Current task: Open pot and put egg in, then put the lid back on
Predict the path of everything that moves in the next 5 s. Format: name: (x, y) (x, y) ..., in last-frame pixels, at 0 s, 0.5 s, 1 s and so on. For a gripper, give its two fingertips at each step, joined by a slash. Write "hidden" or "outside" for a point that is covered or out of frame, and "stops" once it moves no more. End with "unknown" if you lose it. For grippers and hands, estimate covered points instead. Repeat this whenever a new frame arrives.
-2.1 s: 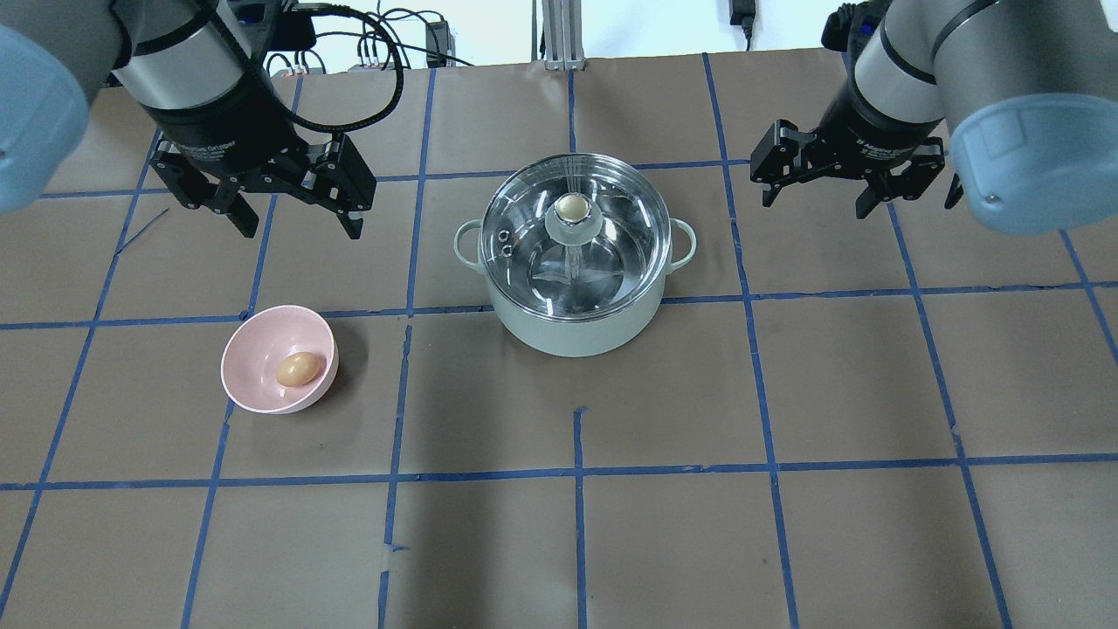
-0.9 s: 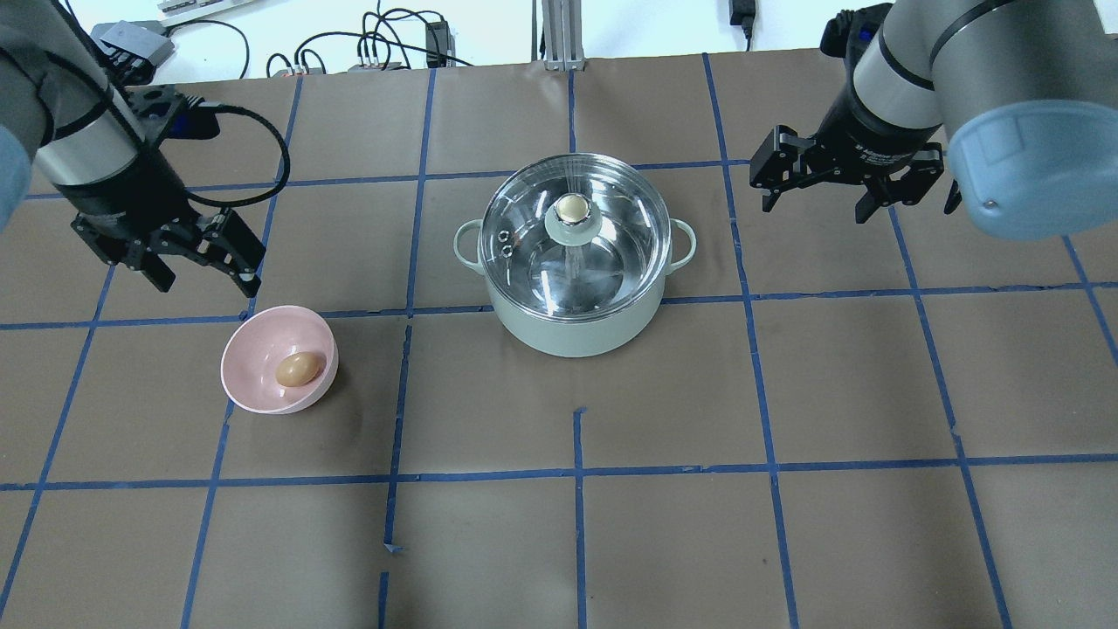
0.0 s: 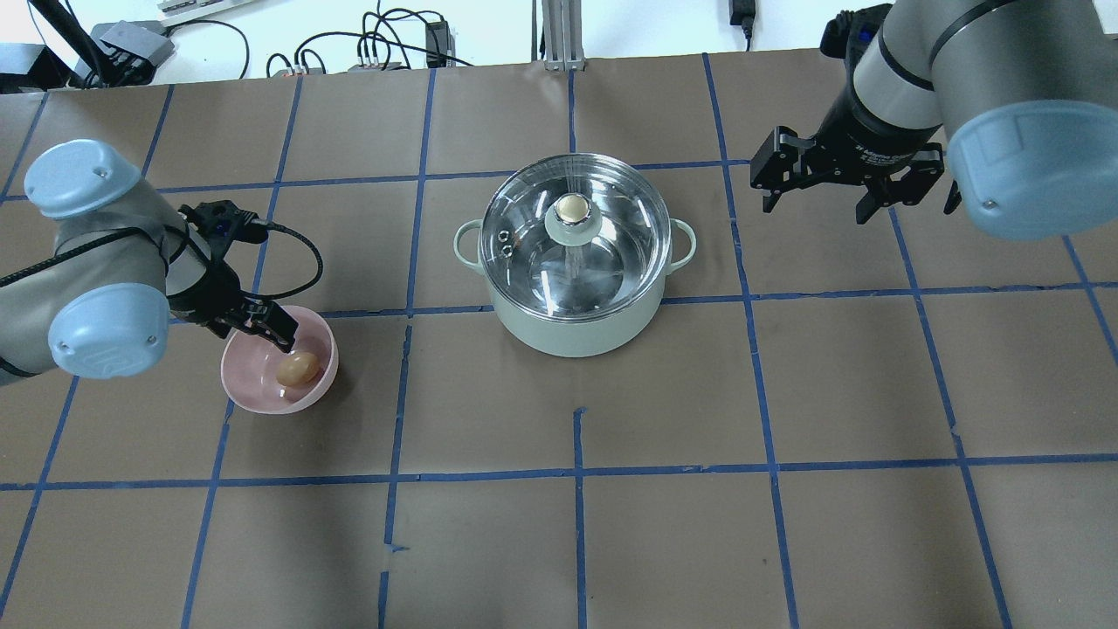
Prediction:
brown egg: (299, 369) (299, 369) (299, 369) (298, 369) (297, 369) (294, 367) (293, 362) (300, 359) (300, 355) (293, 345) (279, 327)
robot's left gripper: (230, 333)/(288, 346) (252, 350)/(305, 365) (259, 350)/(311, 364) (262, 347)/(311, 360) (268, 351)/(316, 365) (271, 353)/(319, 367) (275, 356)/(320, 368) (287, 359)/(313, 367) (285, 356)/(311, 364) (280, 347)/(306, 355) (269, 327)/(296, 334)

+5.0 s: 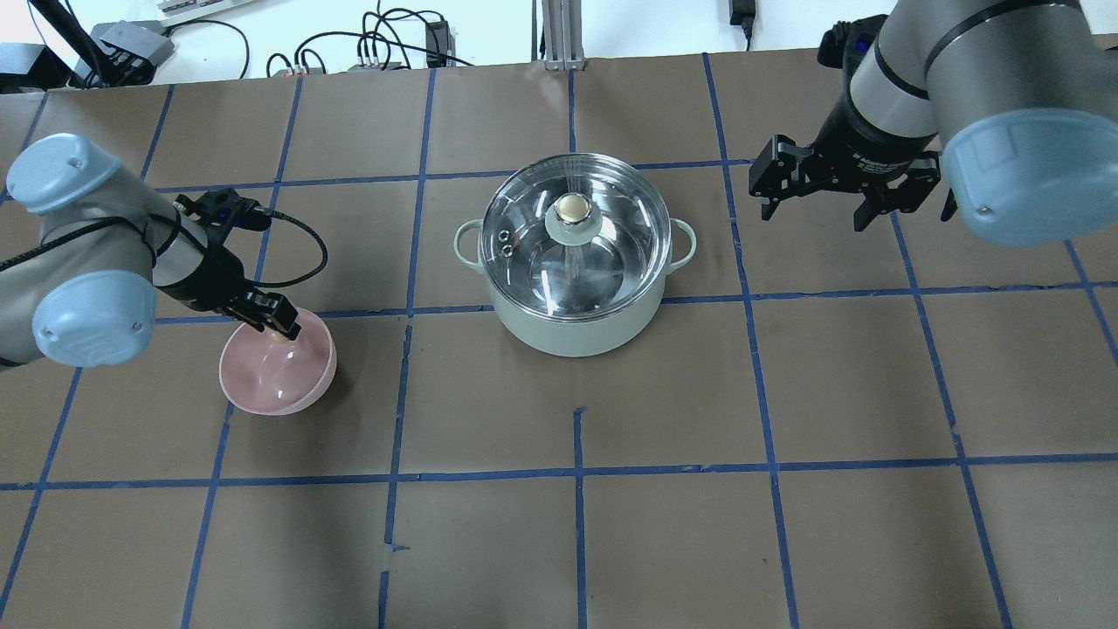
brown egg: (279, 327) (282, 305) (291, 283) (305, 263) (314, 248) (314, 248) (314, 248) (314, 249) (317, 250) (342, 246) (470, 210)
glass pot lid: (575, 236) (575, 236) (575, 236) (575, 236) (575, 236) (575, 236) (579, 232) (593, 217) (642, 192) (770, 153) (854, 187)
robot's left gripper: (269, 327)/(296, 334) (271, 308)/(302, 312) (291, 270)/(330, 272) (301, 250)/(344, 255) (298, 247)/(343, 253) (297, 247)/(341, 253) (297, 248)/(341, 254) (296, 248)/(341, 254) (297, 249)/(342, 255) (320, 249)/(363, 255) (454, 213)/(493, 218)
robot's right gripper: (770, 212)/(855, 223) (769, 201)/(854, 213) (681, 123)/(763, 135) (570, 153)/(647, 157) (553, 203)/(624, 205) (544, 210)/(613, 211) (548, 209)/(607, 209) (564, 203)/(602, 203) (604, 160)/(646, 159) (770, 110)/(818, 112) (840, 144)/(888, 148)

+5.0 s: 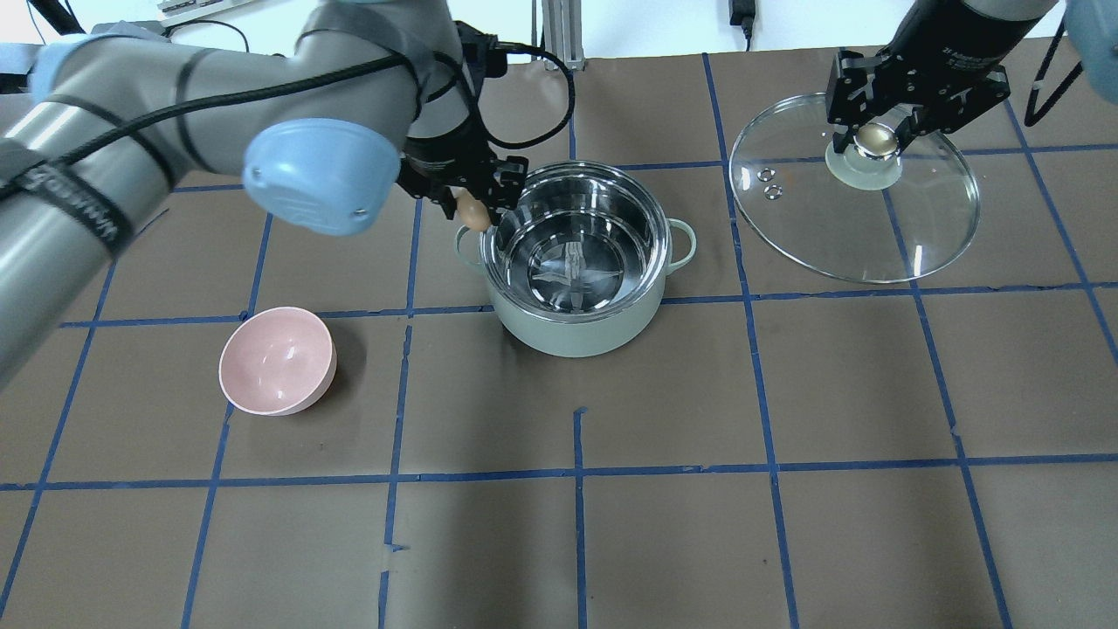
brown egg: (470, 210) (507, 229) (543, 248) (574, 265) stops
glass pot lid: (854, 187) (854, 198) (854, 209) (854, 219) (824, 217) (720, 204) (615, 206) (583, 223) (575, 232) stops
robot's left gripper: (454, 213)/(493, 218) (541, 226)/(575, 232) (553, 251)/(585, 259) (545, 246)/(590, 259) (409, 247)/(485, 264) (279, 248)/(367, 264) (258, 239)/(349, 253) (250, 251)/(343, 264) (242, 250)/(337, 263) (236, 260)/(329, 266) (252, 240)/(342, 245)
robot's right gripper: (840, 144)/(888, 148) (839, 165)/(887, 168) (840, 177)/(888, 179) (839, 178)/(886, 180) (821, 181)/(868, 183) (693, 166)/(736, 168) (600, 171)/(640, 175) (559, 193)/(597, 197) (556, 209)/(594, 213) stops

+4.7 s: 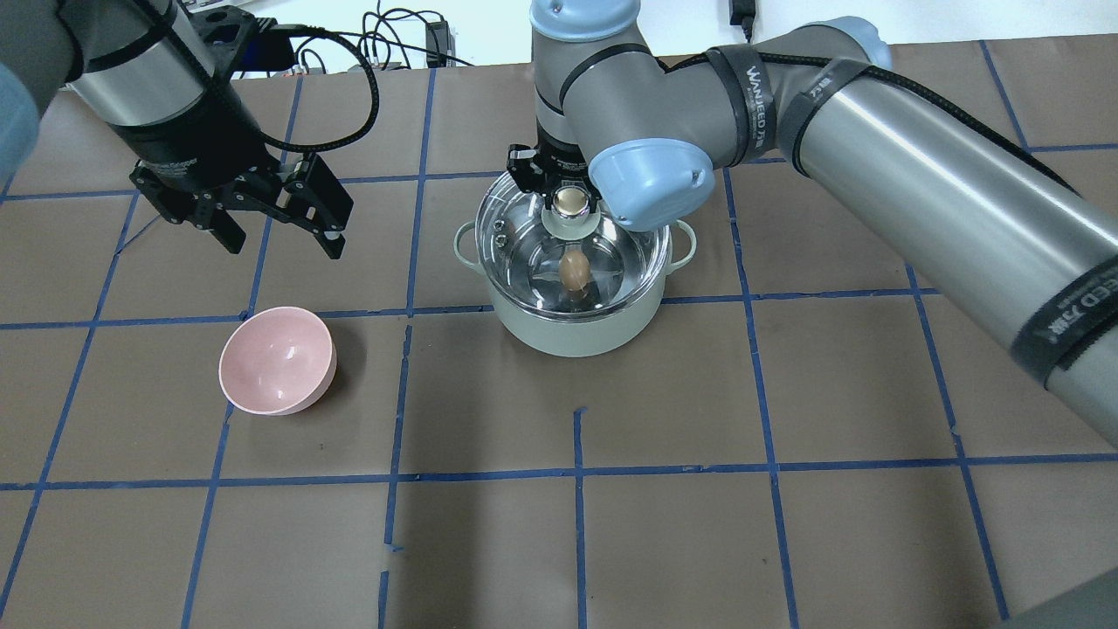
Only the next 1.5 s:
robot's right gripper: (555, 202)/(593, 205) (549, 201)/(600, 204) (580, 165)/(644, 167) (767, 114)/(853, 114)

